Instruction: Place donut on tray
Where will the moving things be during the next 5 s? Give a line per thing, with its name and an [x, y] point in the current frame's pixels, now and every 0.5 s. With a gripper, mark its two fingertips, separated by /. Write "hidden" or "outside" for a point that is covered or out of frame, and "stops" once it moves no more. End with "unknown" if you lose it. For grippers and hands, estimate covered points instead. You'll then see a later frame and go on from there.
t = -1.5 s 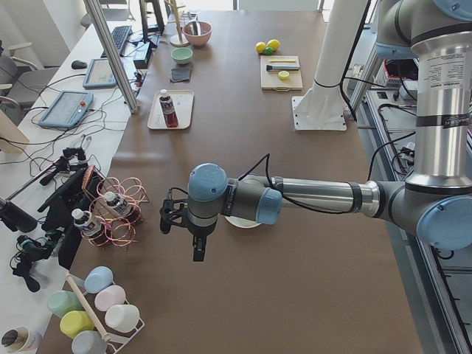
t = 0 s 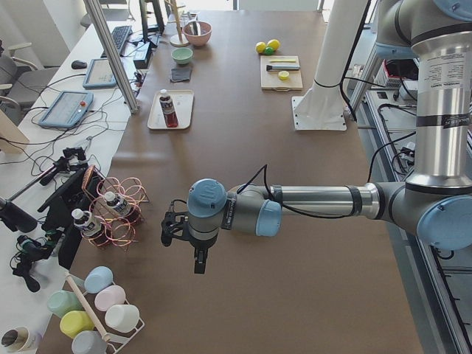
white plate with donut: hidden hidden hidden hidden [245, 210] [245, 210] [245, 206] [245, 204] [245, 204] [243, 203] [244, 193]
robot's left gripper: [200, 267]/[203, 239] [200, 266]/[203, 238] [197, 259]/[201, 231] [203, 239]/[208, 213] [212, 225]/[214, 201] [228, 231]/[229, 208] [235, 238]/[236, 216] [238, 239]/[239, 220] [239, 235]/[240, 222] [240, 228]/[240, 226] [243, 220]/[243, 220]

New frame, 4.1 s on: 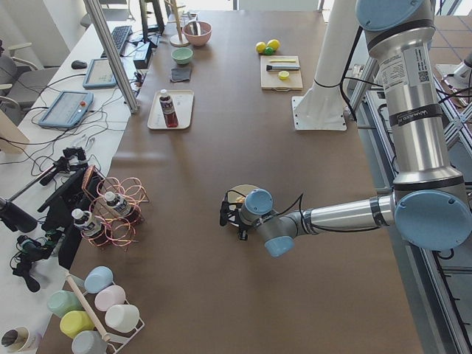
white plate with donut: [245, 204] [243, 202] [245, 189] [237, 160] [228, 139] [225, 123] [227, 102] [230, 80] [228, 73] stops
robot's left gripper: [239, 234]/[240, 222] [240, 227]/[240, 227] [242, 216]/[243, 215] [235, 186]/[235, 185] [226, 158]/[226, 157] [224, 138]/[224, 137] [228, 114]/[228, 113] [236, 92]/[236, 92] [235, 85]/[235, 84] stops
robot's right gripper: [229, 2]/outside [228, 2]/outside [227, 2]/outside outside [219, 2]/outside [216, 22]/[217, 19] [215, 39]/[217, 36] [219, 45]/[219, 43] [224, 50]/[223, 48] [229, 59]/[228, 56] [232, 64]/[231, 62]

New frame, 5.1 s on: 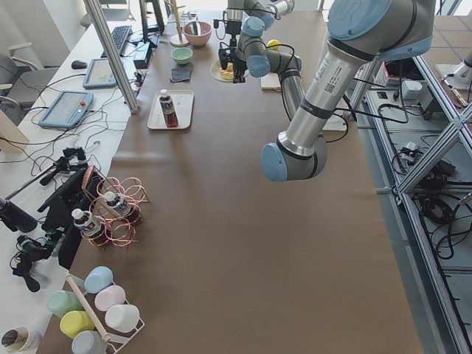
white plate with donut: [227, 71] [227, 71] [227, 71] [226, 71] [226, 70] [225, 70] [223, 75] [219, 79] [202, 79] [189, 84] [177, 89]
robot's left gripper: [235, 84]/[234, 83] [234, 85]/[234, 84] [234, 85]/[234, 84] [233, 85]/[233, 85] [233, 85]/[233, 84] [232, 89]/[229, 77] [233, 89]/[229, 73] [229, 89]/[226, 72] [222, 92]/[219, 75] [216, 111]/[215, 95] [207, 135]/[209, 119]
robot's right gripper: [232, 64]/[231, 63] [230, 62]/[230, 61] [229, 62]/[229, 61] [229, 62]/[229, 62] [228, 61]/[228, 61] [227, 61]/[227, 61] [225, 65]/[225, 65] [222, 69]/[222, 69] [207, 69]/[207, 69] [192, 69]/[192, 69] [180, 76]/[180, 76]

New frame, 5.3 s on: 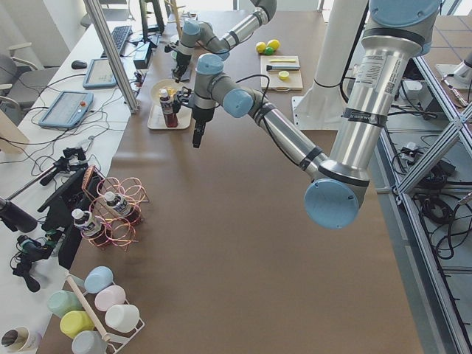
robot's left gripper: [196, 147]/[201, 131] [187, 158]/[193, 141] [187, 166]/[193, 149] [189, 175]/[195, 156] [187, 184]/[193, 164] [187, 199]/[194, 177] [196, 239]/[203, 215] [202, 268]/[208, 240] [205, 274]/[211, 246] [205, 275]/[211, 247] [205, 265]/[210, 237]
robot's right gripper: [177, 84]/[177, 83] [179, 90]/[179, 89] [178, 88]/[178, 88] [174, 86]/[178, 83] [184, 69]/[190, 61] [207, 39]/[208, 28] [227, 17]/[225, 6] [239, 11]/[237, 4] [243, 7]/[241, 1] [244, 3]/outside [244, 2]/outside

